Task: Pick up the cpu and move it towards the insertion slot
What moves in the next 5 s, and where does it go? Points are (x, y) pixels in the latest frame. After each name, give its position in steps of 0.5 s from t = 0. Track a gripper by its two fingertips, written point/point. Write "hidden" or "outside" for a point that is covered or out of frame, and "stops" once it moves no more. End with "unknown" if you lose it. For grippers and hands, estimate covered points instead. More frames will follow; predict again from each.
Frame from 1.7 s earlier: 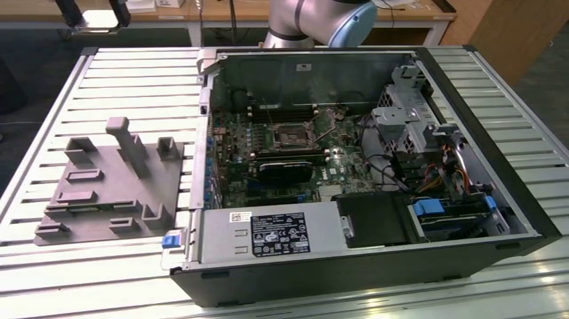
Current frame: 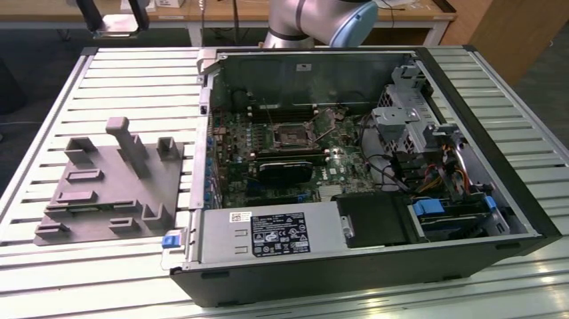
silver CPU chip: (118, 26) (130, 29) (142, 31) (154, 36) (165, 41) (174, 44) (186, 48) (199, 52) (211, 55) (223, 58) (233, 59)
gripper: (142, 29)/(101, 30) (150, 32)/(110, 32) (164, 35)/(124, 35) (176, 40)/(138, 40) (187, 45)/(149, 45) (196, 49)/(159, 49) (204, 53)/(168, 54) (215, 57)/(179, 58) (229, 60)/(194, 61) (244, 63)/(211, 63) (255, 64)/(222, 65)

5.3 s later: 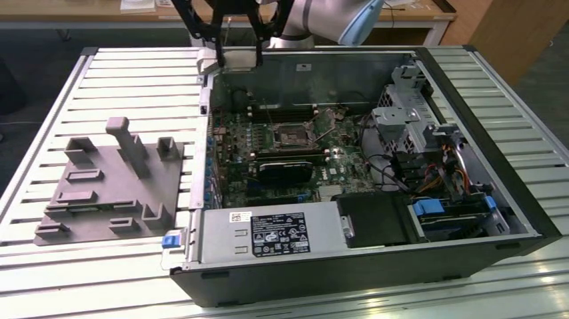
silver CPU chip: (239, 60) (245, 61) (251, 62) (257, 62) (263, 63) (270, 64) (278, 65) (285, 66) (295, 67) (305, 67) (312, 67)
gripper: (257, 65)/(225, 65) (262, 65)/(230, 66) (267, 66)/(236, 66) (273, 67)/(243, 67) (280, 68)/(250, 69) (286, 70)/(257, 70) (293, 71)/(265, 72) (300, 71)/(272, 72) (310, 71)/(283, 72) (319, 71)/(293, 72) (327, 71)/(301, 72)

